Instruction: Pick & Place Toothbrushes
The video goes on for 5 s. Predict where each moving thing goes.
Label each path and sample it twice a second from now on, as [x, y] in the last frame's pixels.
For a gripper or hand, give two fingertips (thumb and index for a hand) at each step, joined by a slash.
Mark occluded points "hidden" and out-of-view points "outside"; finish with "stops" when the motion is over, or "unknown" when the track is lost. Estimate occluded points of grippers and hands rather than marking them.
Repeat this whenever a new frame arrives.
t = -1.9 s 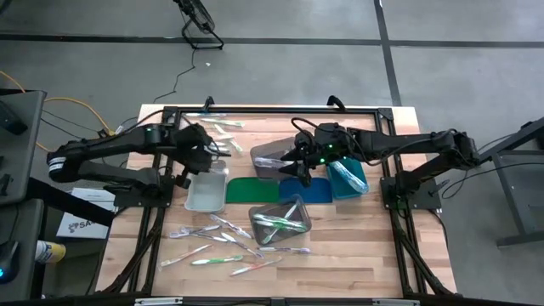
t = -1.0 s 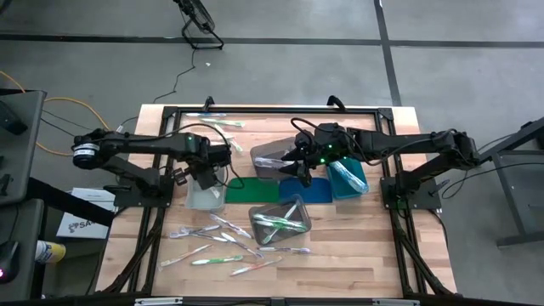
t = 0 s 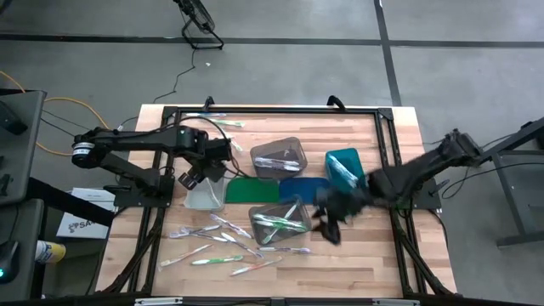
wrapped purple toothbrush: [284, 250] [284, 250] [284, 245] [284, 244] [284, 244] [283, 243] [283, 243] [284, 248] [286, 257] [290, 248] [294, 224]
robot's right gripper: [311, 232]/[312, 221] [314, 264]/[315, 251] [307, 260]/[309, 248] [307, 258]/[309, 245] [301, 247]/[302, 235] [301, 246]/[301, 233] [303, 250]/[303, 238] [303, 250]/[303, 246] [310, 264]/[310, 263] [319, 259]/[319, 258] [317, 233]/[317, 233]

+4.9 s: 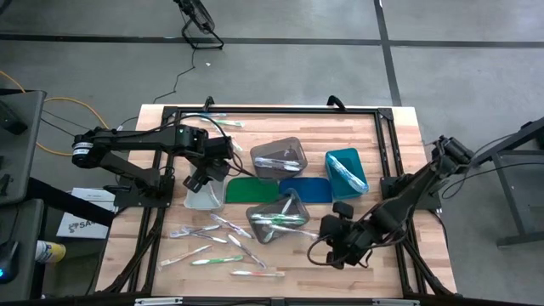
wrapped purple toothbrush: [294, 230] [294, 197] [297, 169] [288, 152] [281, 157] [279, 162] stops
robot's left gripper: [221, 168]/[214, 178] [236, 172]/[228, 182] [252, 167]/[246, 179] [251, 167]/[246, 179] [245, 167]/[242, 179] [245, 167]/[242, 179] [237, 158]/[236, 170] [229, 131]/[230, 142] [224, 128]/[223, 137] [221, 129]/[219, 138] [221, 132]/[219, 140]
robot's right gripper: [319, 238]/[319, 237] [311, 212]/[311, 211] [319, 176]/[319, 176] [307, 153]/[307, 152] [299, 160]/[299, 160] [298, 162]/[299, 157] [301, 161]/[306, 153] [316, 148]/[320, 140] [323, 139]/[328, 130] [325, 134]/[330, 126] [325, 134]/[330, 125]

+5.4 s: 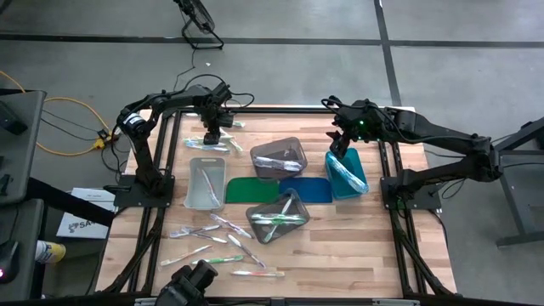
wrapped orange toothbrush: [212, 138] [212, 137] [212, 137] [211, 135] [209, 132] [205, 144] [201, 169] [201, 184] stops
robot's left gripper: [219, 131]/[218, 139] [218, 133]/[217, 139] [216, 138]/[215, 143] [216, 136]/[216, 137] [211, 130]/[210, 131] [212, 149]/[211, 150] [206, 184]/[206, 184] [205, 189]/[204, 190] [207, 187]/[201, 190] [223, 144]/[220, 150] [223, 127]/[220, 132]

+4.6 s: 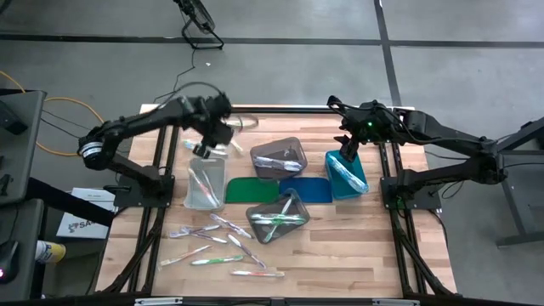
wrapped green toothbrush: [229, 139] [229, 139] [228, 139] [226, 139] [225, 139] [223, 140] [223, 140] [230, 135] [244, 127] [268, 118] [293, 125]
hand on the left: outside outside [190, 303]/[194, 293] [197, 303]/[202, 294] [201, 303]/[206, 295] [203, 303]/[209, 295] [205, 304]/[211, 297] [202, 304]/[209, 300] outside outside outside
robot's left gripper: [223, 137]/[220, 143] [227, 128]/[224, 133] [241, 133]/[234, 140] [243, 139]/[234, 146] [240, 137]/[231, 144] [239, 145]/[230, 150] [238, 146]/[234, 148] [236, 144]/[236, 144] [243, 137]/[243, 137] [271, 127]/[271, 127] [308, 129]/[308, 129]
robot's right gripper: [333, 138]/[338, 129] [333, 135]/[338, 127] [334, 133]/[340, 125] [334, 133]/[340, 125] [334, 133]/[340, 125] [334, 133]/[340, 125] [334, 133]/[340, 125] [333, 135]/[338, 127] [331, 143]/[335, 135] [321, 149]/[325, 139] [309, 141]/[314, 130]

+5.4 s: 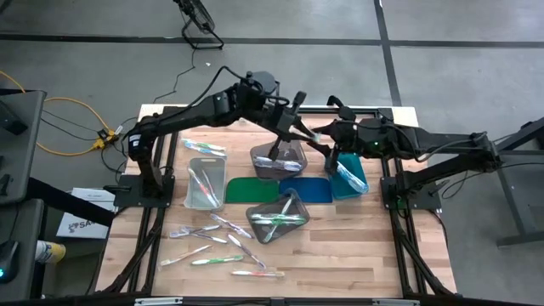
wrapped green toothbrush: [313, 133] [318, 150] [314, 163] [294, 186] [274, 209] [274, 213] [275, 217] stops
robot's left gripper: [317, 141]/[317, 141] [319, 153]/[318, 155] [280, 134]/[276, 145] [242, 136]/[238, 146] [224, 141]/[219, 150] [214, 138]/[210, 148] [213, 151]/[209, 160] [220, 203]/[214, 211] [207, 227]/[204, 236] [187, 231]/[186, 240] [176, 233]/[176, 241]
robot's right gripper: [305, 144]/[309, 133] [306, 156]/[306, 154] [307, 173]/[308, 172] [288, 193]/[288, 192] [288, 210]/[289, 208] [290, 215]/[291, 213] [297, 226]/[301, 216] [307, 233]/[310, 221] [323, 248]/[326, 236] [334, 254]/[337, 242] [335, 255]/[337, 243]

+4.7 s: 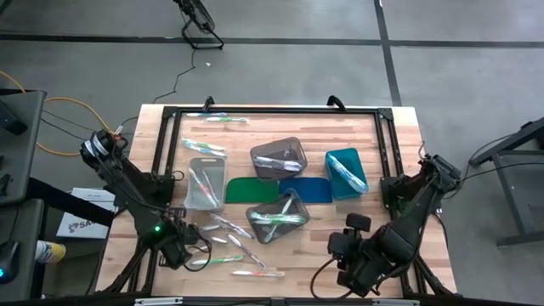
wrapped purple toothbrush: [195, 231] [195, 231] [195, 231] [195, 233] [196, 235] [200, 240] [221, 229] [254, 192] [271, 162] [276, 156] [280, 156]
robot's left gripper: [182, 236]/[180, 244] [176, 233]/[175, 242] [177, 230]/[175, 243] [175, 232]/[175, 239] [174, 238]/[174, 239] [173, 235]/[173, 235] [189, 236]/[189, 236] [227, 190]/[227, 190] [251, 147]/[251, 147] [258, 148]/[258, 148] [260, 147]/[260, 147]
robot's right gripper: [336, 255]/[338, 243] [334, 254]/[337, 242] [331, 255]/[333, 243] [331, 255]/[333, 243] [331, 255]/[333, 243] [332, 256]/[334, 244] [330, 255]/[332, 243] [322, 241]/[326, 230] [322, 213]/[328, 204] [319, 197]/[327, 189] [317, 190]/[325, 182]

